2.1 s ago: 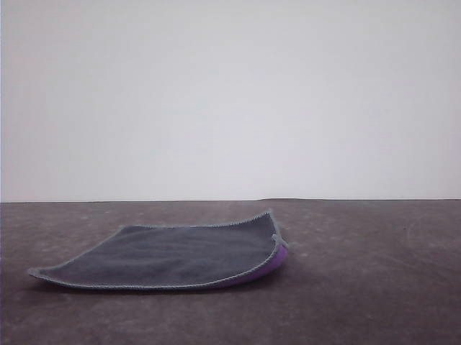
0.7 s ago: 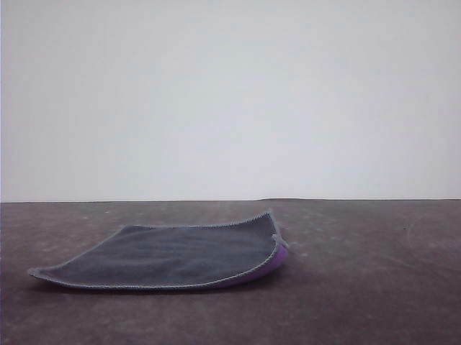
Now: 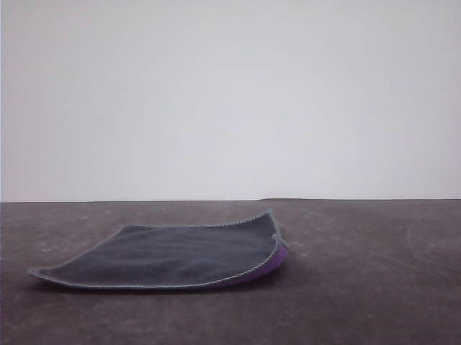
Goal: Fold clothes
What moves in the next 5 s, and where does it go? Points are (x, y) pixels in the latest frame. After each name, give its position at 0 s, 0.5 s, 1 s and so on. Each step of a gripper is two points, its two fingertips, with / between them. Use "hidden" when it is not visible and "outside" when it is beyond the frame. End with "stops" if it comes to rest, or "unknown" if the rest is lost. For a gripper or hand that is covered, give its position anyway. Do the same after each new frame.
robot's left gripper: outside outside outside (28, 165)/(28, 165) (35, 177)/(58, 163) (63, 182)/(82, 166) (100, 211)/(117, 198) (125, 232)/(142, 218) (135, 232)/(152, 218) (140, 228)/(146, 224) (142, 227)/(142, 227)
robot's right gripper: outside outside (396, 76)/(397, 76) (356, 156)/(356, 157) (340, 154)/(367, 173) (313, 153)/(339, 172) (278, 186)/(301, 207) (247, 192)/(269, 213) (247, 199)/(270, 219) (251, 214)/(257, 219) (249, 212)/(249, 213)

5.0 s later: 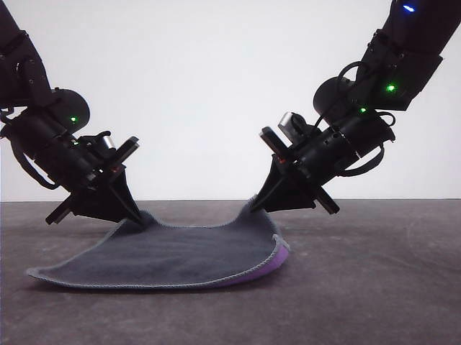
purple and grey cloth: (177, 252) (176, 246) (173, 249) (171, 251) (171, 254) (170, 258) stops
robot's left gripper: (142, 228)/(142, 227) (125, 230)/(125, 229) (105, 242)/(105, 241) (90, 245)/(92, 242) (82, 253)/(97, 235) (75, 253)/(93, 232) (75, 251)/(97, 222) (96, 181)/(113, 156) (36, 79)/(56, 67) outside outside
robot's right gripper: (250, 214)/(251, 214) (242, 205)/(243, 206) (256, 223)/(257, 224) (262, 226)/(263, 227) (268, 228)/(269, 231) (263, 209)/(280, 240) (260, 200)/(282, 244) (258, 141)/(277, 186) (294, 16)/(313, 58) outside (337, 187)/(377, 210)

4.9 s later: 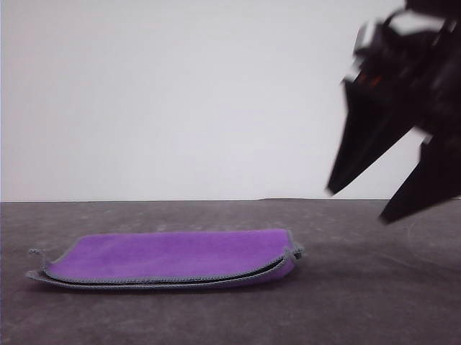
purple and grey cloth: (170, 259) (170, 259) (172, 259) (161, 255) (145, 251) (130, 245) (118, 244) (122, 253) stops
robot's right gripper: (347, 173)/(387, 194) (277, 236)/(313, 266) (265, 246)/(278, 259) (257, 239)/(257, 240) (196, 195)/(197, 196) (125, 200)/(125, 201) (81, 212)/(81, 212) (61, 187)/(82, 217) (66, 186)/(86, 216) (256, 167)/(276, 182) (421, 129)/(446, 135)

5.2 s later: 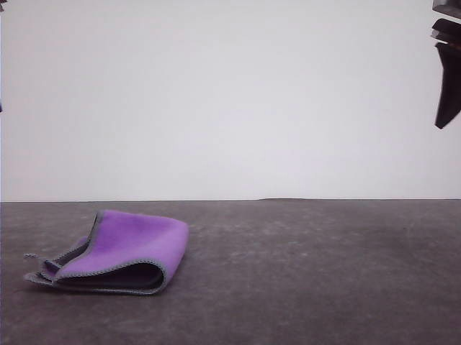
robot's right gripper: (443, 126)/(455, 129) (446, 126)/(447, 126) (443, 122)/(443, 123) (442, 122)/(442, 122) (441, 122)/(442, 122) (441, 121)/(442, 122) (441, 121)/(442, 122) (438, 102)/(439, 102) outside outside outside

